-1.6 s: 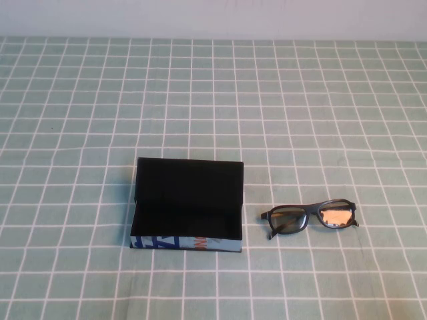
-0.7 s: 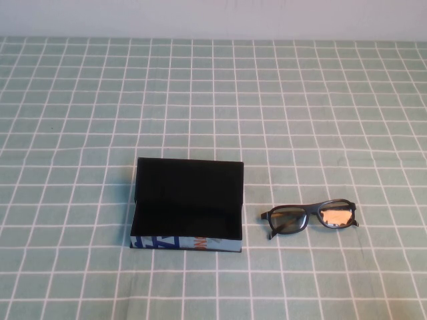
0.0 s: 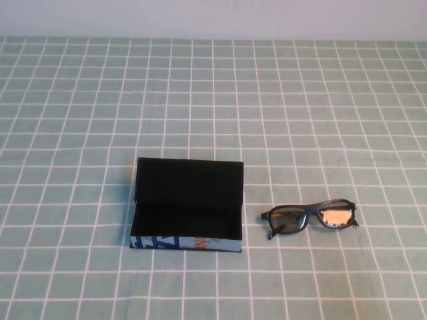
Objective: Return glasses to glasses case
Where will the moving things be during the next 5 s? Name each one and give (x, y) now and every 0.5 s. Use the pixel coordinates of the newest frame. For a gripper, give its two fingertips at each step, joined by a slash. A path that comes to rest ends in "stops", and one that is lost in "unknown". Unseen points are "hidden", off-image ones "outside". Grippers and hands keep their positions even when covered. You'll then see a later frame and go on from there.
black-framed glasses: (310, 217) (310, 217) (310, 217) (310, 217) (310, 217) (310, 217) (310, 217) (310, 217) (316, 205) (238, 207) (190, 212)
robot's left gripper: outside outside outside outside (1, 131)/(1, 131) (34, 174)/(34, 174) (43, 194)/(43, 194) stops
robot's right gripper: outside outside outside outside outside (336, 183)/(336, 183) (315, 216)/(315, 198) (309, 220)/(310, 205) (312, 207)/(312, 206) (233, 177)/(233, 176) (188, 213)/(188, 212)

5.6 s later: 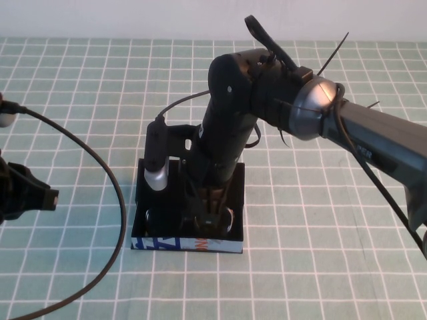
black and blue glasses case: (189, 206) (189, 208) (189, 208) (189, 209) (189, 210) (187, 214) (185, 227) stops
robot's left gripper: (44, 195)/(44, 195) (101, 214)/(101, 214) (173, 258)/(173, 258) (173, 258)/(173, 258) (173, 251)/(173, 251) (173, 251)/(173, 251) (173, 254)/(173, 254) (131, 260)/(131, 260) outside outside outside
robot's right gripper: (193, 212)/(193, 204) (189, 142)/(189, 142) (211, 129)/(211, 129) (208, 153)/(208, 153) (196, 163)/(196, 163) (173, 175)/(174, 175) (169, 211)/(169, 211) (185, 164)/(185, 164) (322, 7)/(322, 7) outside outside

